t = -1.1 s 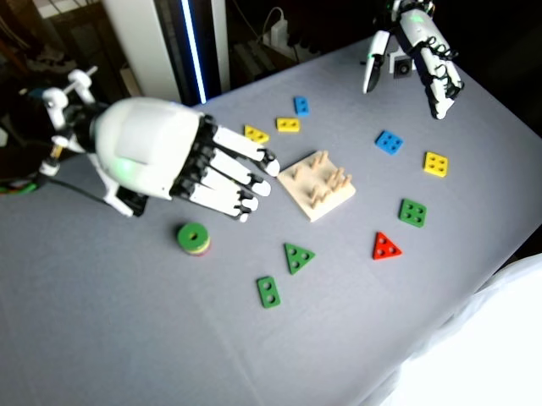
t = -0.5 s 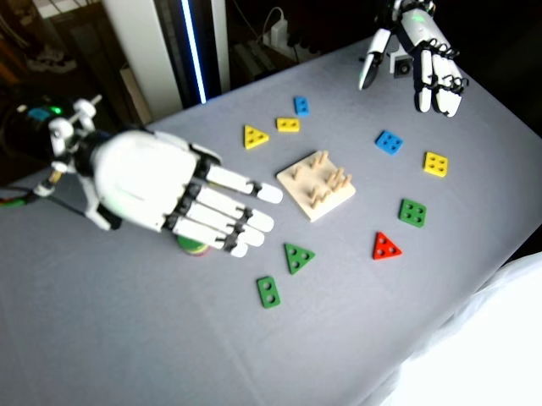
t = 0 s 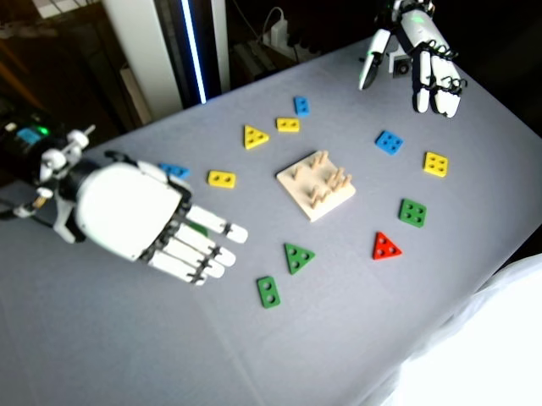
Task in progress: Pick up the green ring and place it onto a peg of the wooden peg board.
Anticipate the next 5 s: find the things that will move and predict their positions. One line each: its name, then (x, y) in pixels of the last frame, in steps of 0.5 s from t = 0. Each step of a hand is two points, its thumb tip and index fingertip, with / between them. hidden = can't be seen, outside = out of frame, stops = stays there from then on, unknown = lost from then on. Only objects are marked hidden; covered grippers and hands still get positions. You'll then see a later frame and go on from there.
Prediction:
left robot hand: (189, 196)/(244, 237) (180, 215)/(230, 249) (179, 228)/(220, 252) (195, 220)/(229, 240) (219, 204)/(249, 219) (261, 178)/(287, 188) (287, 167)/(313, 172) (289, 165)/(315, 166) (293, 165)/(320, 166) (294, 164)/(322, 165) (296, 161)/(331, 163)

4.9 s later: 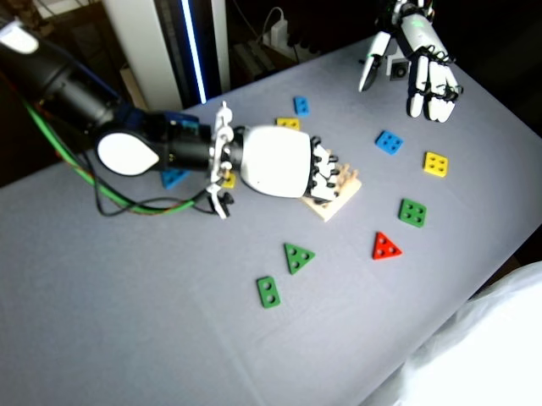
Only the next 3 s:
left robot hand: (296, 162)/(331, 164) (293, 156)/(330, 157) (280, 156)/(312, 163) (277, 153)/(311, 160) (275, 146)/(316, 156) (266, 122)/(335, 129) (237, 103)/(321, 96)
right robot hand: (361, 90)/(415, 116) (362, 90)/(415, 116) (362, 90)/(416, 115) (361, 87)/(418, 114) (362, 87)/(419, 114) (369, 84)/(431, 104) (374, 68)/(449, 78)

